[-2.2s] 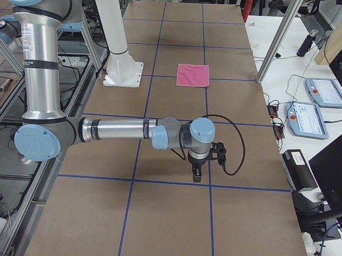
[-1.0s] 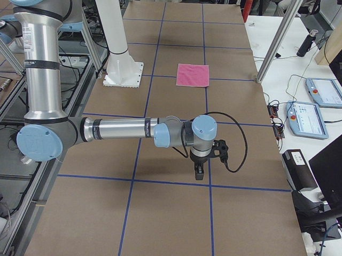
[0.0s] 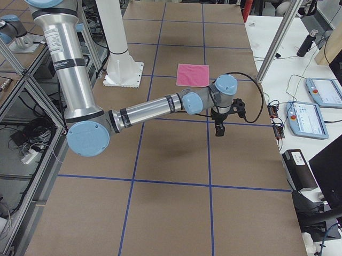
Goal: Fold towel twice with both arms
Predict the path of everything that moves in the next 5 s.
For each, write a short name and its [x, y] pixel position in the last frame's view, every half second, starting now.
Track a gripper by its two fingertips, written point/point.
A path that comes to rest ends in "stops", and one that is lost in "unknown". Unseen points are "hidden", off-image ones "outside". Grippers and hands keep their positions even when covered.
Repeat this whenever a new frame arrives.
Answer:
robot's left gripper: outside [207, 8]/[205, 12] [202, 22]/[204, 24] [195, 34]/[198, 35] [192, 43]/[194, 45] stops
robot's right gripper: [213, 118]/[217, 133] [211, 100]/[214, 113] [204, 84]/[204, 97] [191, 77]/[190, 90] [183, 74]/[181, 86] [181, 76]/[179, 87] stops

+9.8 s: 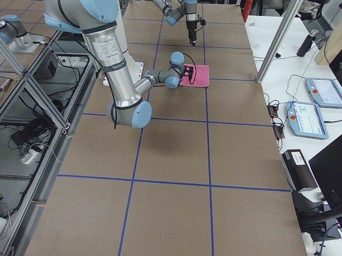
robot's left gripper: [191, 44]/[193, 46] [191, 44]/[193, 46] [191, 44]/[193, 46] [189, 47]/[192, 49] [183, 55]/[186, 57] [181, 59]/[184, 61] [181, 60]/[184, 63] [181, 61]/[184, 64] [180, 62]/[183, 64] stops
robot's right gripper: [179, 78]/[178, 84] [178, 81]/[178, 81] [179, 79]/[179, 79] [181, 76]/[180, 76] [183, 75]/[183, 75] stops

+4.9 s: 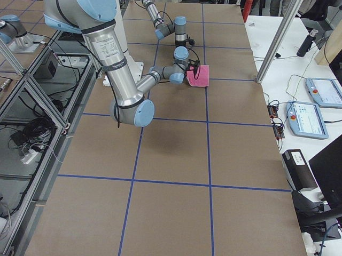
robot's left gripper: [179, 63]/[182, 65] [179, 63]/[182, 66] [180, 65]/[180, 66] [180, 65]/[180, 65] [179, 62]/[179, 62] [179, 60]/[179, 60] [184, 58]/[184, 58] [189, 61]/[189, 61] [192, 61]/[192, 61] [193, 62]/[193, 62] [195, 64]/[195, 64]
robot's right gripper: [184, 74]/[184, 74] [184, 74]/[184, 74] [184, 74]/[184, 74] [185, 74]/[185, 74] [184, 71]/[184, 72] [185, 70]/[184, 70] [187, 71]/[187, 71] [193, 72]/[193, 72] [197, 75]/[197, 75] [199, 78]/[199, 78] [199, 78]/[199, 78]

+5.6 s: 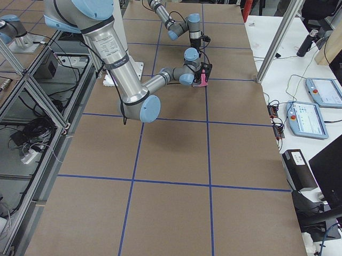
robot's left gripper: [196, 63]/[196, 63] [196, 63]/[197, 63] [196, 63]/[197, 63] [196, 63]/[197, 64] [194, 61]/[199, 63] [194, 62]/[199, 65] [193, 65]/[198, 68] [194, 69]/[200, 71] [198, 70]/[203, 73] [200, 71]/[206, 74] [203, 72]/[210, 75]
robot's right gripper: [200, 78]/[200, 79] [201, 78]/[200, 78] [201, 79]/[201, 79] [202, 76]/[200, 81] [204, 72]/[200, 83] [207, 73]/[203, 84] [211, 76]/[207, 88] [213, 79]/[210, 91] [214, 81]/[211, 93] stops

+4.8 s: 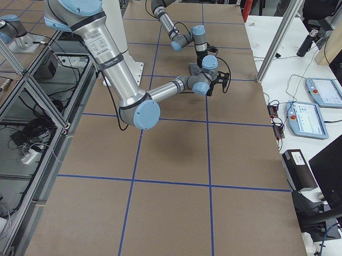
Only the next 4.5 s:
robot's left gripper: [202, 72]/[208, 75] [206, 72]/[212, 75] [208, 73]/[214, 76] [208, 76]/[214, 78] [211, 76]/[217, 78] [219, 64]/[226, 67] [218, 51]/[224, 54] [216, 49]/[221, 52] stops
robot's right gripper: [214, 82]/[210, 94] [214, 82]/[210, 94] [215, 81]/[211, 93] [215, 82]/[212, 94] [215, 82]/[211, 93] [211, 78]/[208, 90] [205, 72]/[202, 83] [199, 75]/[197, 85] [198, 78]/[196, 87] [198, 81]/[197, 86]

